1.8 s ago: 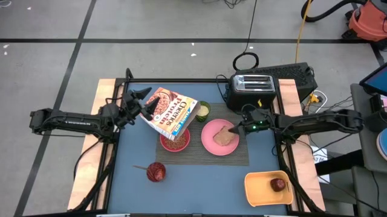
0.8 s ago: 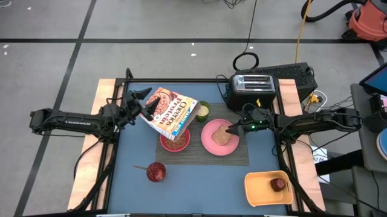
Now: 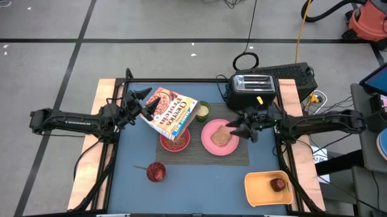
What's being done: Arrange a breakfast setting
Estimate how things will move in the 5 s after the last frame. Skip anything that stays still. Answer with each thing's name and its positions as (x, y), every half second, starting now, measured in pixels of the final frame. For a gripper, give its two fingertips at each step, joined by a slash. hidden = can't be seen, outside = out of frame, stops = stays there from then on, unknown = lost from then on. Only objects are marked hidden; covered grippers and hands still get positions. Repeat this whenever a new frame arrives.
dark red apple: (278, 184) (278, 184) (278, 184) (278, 184) (278, 184) (278, 185) (278, 185) (279, 186) (278, 186) (270, 178) (257, 164)
robot's right gripper: (230, 132)/(226, 126) (234, 152)/(232, 143) (255, 178)/(260, 173) (273, 191)/(281, 186) (279, 186)/(288, 180) (277, 185)/(287, 179) (277, 186)/(286, 180) (276, 187)/(286, 181) (275, 191)/(284, 185) (276, 190)/(284, 186) (281, 191)/(288, 186)

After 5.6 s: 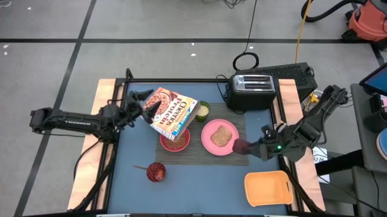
dark red apple: (241, 146) (229, 142) (216, 139) (208, 134) (204, 127) (204, 127) (204, 128) (203, 128) (200, 130) (198, 133) (195, 130)
robot's left gripper: (154, 90)/(162, 101) (170, 94)/(178, 111) (201, 113)/(203, 133) (201, 118)/(203, 139) (202, 120)/(203, 141) (201, 118)/(203, 139) (201, 121)/(202, 135) (201, 122)/(202, 135) (201, 123)/(202, 136) (196, 127)/(198, 137) (192, 125)/(196, 134)
robot's right gripper: (244, 151)/(246, 148) (231, 144)/(231, 138) (220, 143)/(218, 135) (210, 137)/(207, 130) (207, 131)/(205, 124) (207, 131)/(204, 124) (207, 131)/(204, 125) (207, 132)/(204, 123) (209, 138)/(203, 122) (210, 142)/(205, 125) (210, 141)/(204, 124)

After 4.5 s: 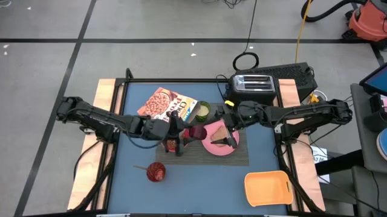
dark red apple: (198, 133) (195, 130) (200, 133) (202, 131) (202, 126) stops
robot's left gripper: (196, 127)/(198, 137) (192, 125)/(196, 134) (197, 129)/(203, 136) (198, 127)/(204, 130) (198, 123)/(205, 124) (197, 123)/(204, 124) (196, 120)/(203, 121) (196, 120)/(203, 120) (196, 120)/(202, 122) (196, 123)/(203, 125) (198, 123)/(204, 125)
robot's right gripper: (210, 142)/(205, 125) (210, 141)/(204, 124) (206, 145)/(202, 128) (203, 144)/(202, 126) (200, 136)/(202, 119) (199, 131)/(203, 114) (199, 132)/(204, 116) (197, 131)/(202, 114) (196, 131)/(200, 115) stops

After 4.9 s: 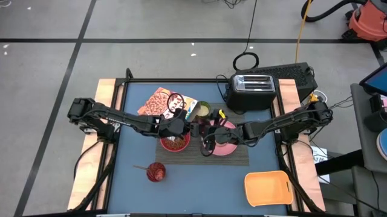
dark red apple: (203, 125) (203, 125) (203, 125) (203, 125) (203, 124) (204, 124) (206, 125) (218, 118) (228, 112) (229, 110) (226, 108)
robot's left gripper: (198, 124)/(204, 125) (198, 123)/(204, 125) (198, 123)/(205, 125) (198, 122)/(205, 124) (198, 121)/(205, 124) (198, 120)/(206, 124) (198, 119)/(207, 123) (201, 116)/(209, 123) stops
robot's right gripper: (198, 130)/(201, 116) (198, 128)/(200, 118) (198, 128)/(201, 118) (198, 128)/(201, 118) (198, 128)/(201, 118) (199, 128)/(201, 118) (199, 128)/(201, 118) (214, 122)/(218, 112) (225, 114)/(231, 106) (225, 110)/(230, 102) (221, 111)/(225, 103)

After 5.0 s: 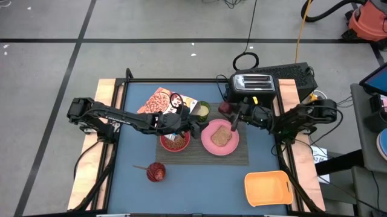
robot's right gripper: (221, 111)/(225, 103) (221, 114)/(225, 106) (222, 117)/(226, 109) (222, 117)/(227, 109) (222, 118)/(227, 108) (221, 117)/(227, 106) (223, 110)/(229, 100) (224, 108)/(228, 98) (218, 108)/(224, 100) (217, 114)/(223, 105) (217, 117)/(223, 108)

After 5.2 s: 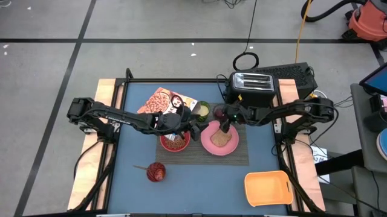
dark red apple: (220, 112) (220, 113) (221, 112) (221, 116) (222, 120) (225, 122) (226, 122) (226, 122) (226, 122) (227, 122) (224, 113)
robot's left gripper: (201, 115)/(209, 124) (201, 115)/(209, 124) (201, 115)/(209, 124) (205, 117)/(211, 129) (207, 104)/(212, 119) (213, 108)/(216, 124) (223, 114)/(226, 130) (224, 116)/(226, 129) (224, 117)/(226, 126) (225, 116)/(226, 125) (222, 109)/(225, 118)
robot's right gripper: (217, 118)/(223, 109) (218, 118)/(222, 111) (218, 116)/(222, 109) (218, 118)/(221, 110) (220, 125)/(220, 116) (228, 127)/(225, 117) (227, 128)/(225, 118) (227, 128)/(224, 118) (227, 128)/(224, 118) (228, 130)/(224, 116) (234, 130)/(230, 114)

